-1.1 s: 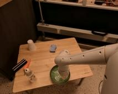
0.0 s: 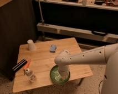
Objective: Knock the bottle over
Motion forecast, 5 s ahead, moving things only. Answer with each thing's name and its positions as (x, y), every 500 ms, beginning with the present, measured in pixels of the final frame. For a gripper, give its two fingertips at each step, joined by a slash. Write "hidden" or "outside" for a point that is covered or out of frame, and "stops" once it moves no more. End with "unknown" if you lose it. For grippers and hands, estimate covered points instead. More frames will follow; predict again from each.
robot's right gripper: (64, 77)/(65, 76) (64, 77)/(65, 76) (63, 77)/(64, 76) (58, 80)/(59, 79) (46, 81)/(47, 80) (35, 91)/(35, 90) (29, 92)/(30, 91) (27, 83)/(27, 82) (31, 68)/(32, 66) stops

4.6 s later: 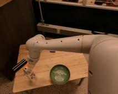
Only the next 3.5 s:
clear plastic bottle with white cap: (30, 74) (30, 75) (31, 76) (32, 76) (32, 76) (32, 76) (37, 74) (41, 72)
robot's right gripper: (31, 68)/(32, 66) (31, 68)/(32, 66) (29, 74)/(29, 72) (30, 77)/(31, 75) (25, 81)/(26, 80) (18, 83)/(18, 82) (26, 74)/(26, 72) (37, 67)/(38, 66)

